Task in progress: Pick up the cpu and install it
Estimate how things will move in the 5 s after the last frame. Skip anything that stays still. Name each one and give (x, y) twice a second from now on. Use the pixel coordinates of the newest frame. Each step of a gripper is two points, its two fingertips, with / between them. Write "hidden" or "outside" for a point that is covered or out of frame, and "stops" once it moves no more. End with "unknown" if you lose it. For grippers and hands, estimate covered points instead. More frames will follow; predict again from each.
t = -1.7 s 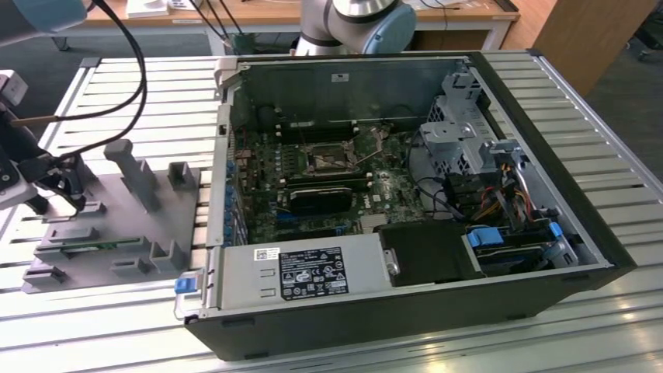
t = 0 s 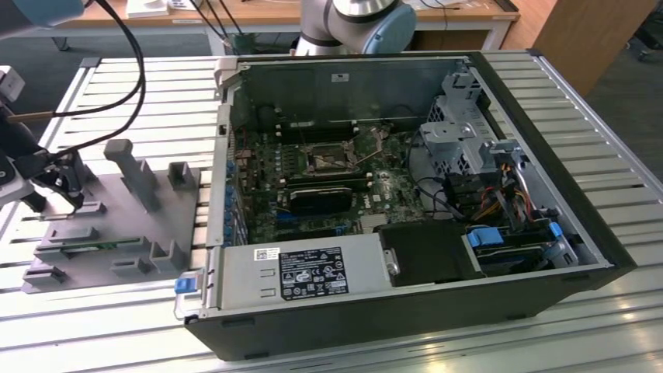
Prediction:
silver square CPU: (59, 206) (58, 205) (56, 204) (55, 202) (54, 201) (52, 199) (51, 198) (50, 197) (48, 195) stops
gripper: (90, 216)/(58, 220) (89, 216)/(58, 219) (88, 215)/(57, 218) (87, 213)/(55, 217) (85, 211)/(53, 215) (84, 210)/(52, 214) (83, 208)/(50, 212) (82, 207)/(49, 211) stops

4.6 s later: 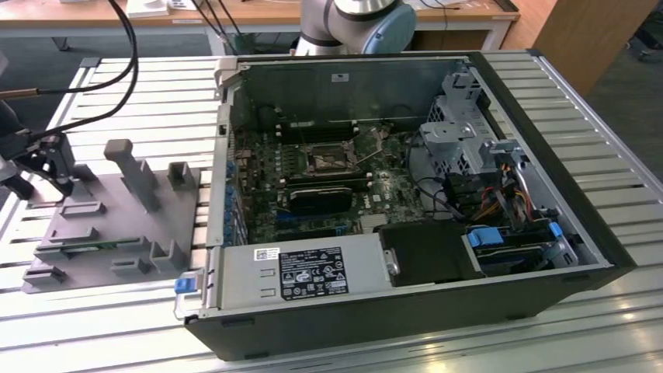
silver square CPU: (47, 194) (45, 193) (44, 192) (43, 190) (42, 189) (41, 187) (40, 186) (37, 183) (35, 180) (34, 178) (31, 175)
gripper: (80, 205)/(47, 209) (79, 204)/(46, 208) (78, 203)/(45, 207) (77, 202)/(44, 205) (76, 200)/(43, 204) (75, 198)/(42, 202) (74, 197)/(40, 200) (73, 195)/(39, 198) (72, 193)/(37, 197) (70, 191)/(36, 194) (69, 189)/(34, 192)

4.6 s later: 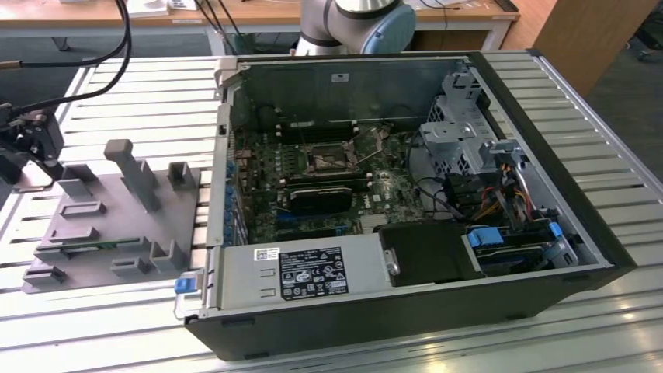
silver square CPU: (33, 177) (31, 174) (28, 172) (26, 169) (24, 166) (21, 163) (18, 159) (15, 154) (12, 151) (10, 147) (7, 143)
gripper: (70, 190)/(35, 194) (68, 188)/(34, 192) (66, 186)/(32, 189) (64, 182)/(28, 186) (62, 179)/(26, 183) (59, 176)/(23, 180) (57, 173)/(21, 176) (55, 169)/(18, 173) (53, 166)/(16, 169) (51, 162)/(13, 165) (48, 158)/(11, 162)

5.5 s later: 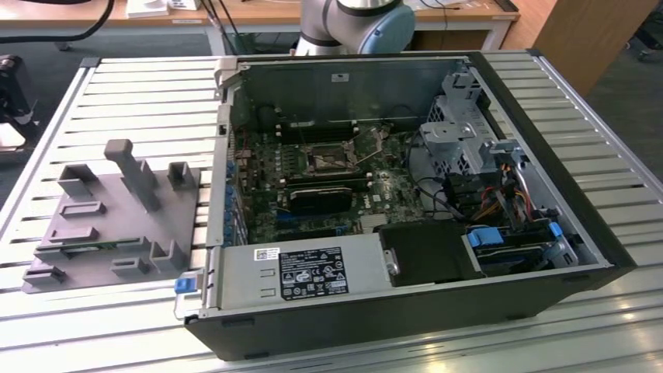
silver square CPU: (4, 138) (2, 133) (1, 128) (0, 124) (0, 120) (0, 115) (0, 111) hidden hidden hidden hidden
gripper: (46, 154)/(8, 158) (43, 150)/(5, 154) (41, 146)/(2, 150) (38, 142)/outside (35, 138)/outside (32, 133)/outside (29, 128)/outside (25, 122)/outside (21, 116)/outside (18, 110)/outside (17, 108)/outside

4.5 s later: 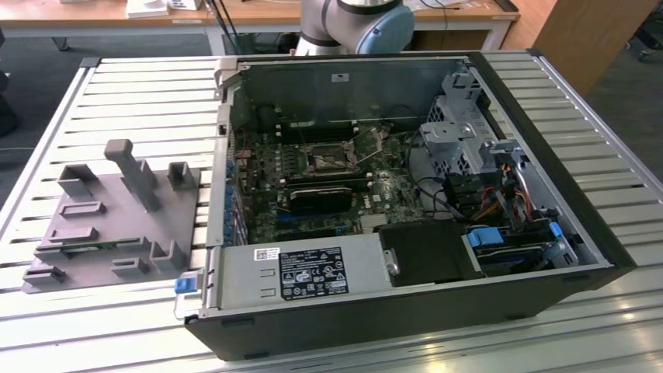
silver square CPU: hidden hidden hidden (0, 85) (2, 84) (12, 83) (23, 82) (33, 82) (43, 81) (52, 81) (62, 80)
gripper: (18, 110)/outside (17, 108)/outside (23, 107)/outside (31, 106)/outside (42, 105)/(1, 108) (54, 104)/(13, 107) (65, 103)/(24, 106) (73, 102)/(33, 105) (82, 101)/(41, 104) (90, 100)/(50, 103) (99, 100)/(59, 103)

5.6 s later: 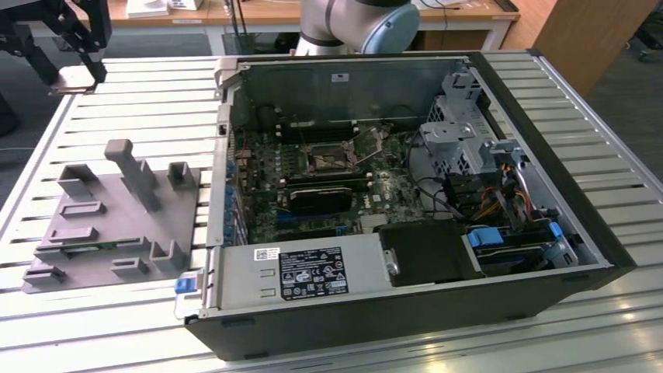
silver square CPU: (74, 80) (83, 80) (92, 80) (101, 79) (109, 79) (116, 78) (124, 78) (131, 78) (137, 77) (144, 77) (150, 76)
gripper: (109, 99)/(69, 102) (118, 98)/(79, 101) (127, 98)/(88, 101) (135, 97)/(96, 100) (143, 97)/(104, 100) (149, 96)/(111, 99) (156, 96)/(117, 99) (162, 95)/(123, 98) (167, 95)/(130, 98) (173, 94)/(136, 97) (180, 94)/(142, 97)

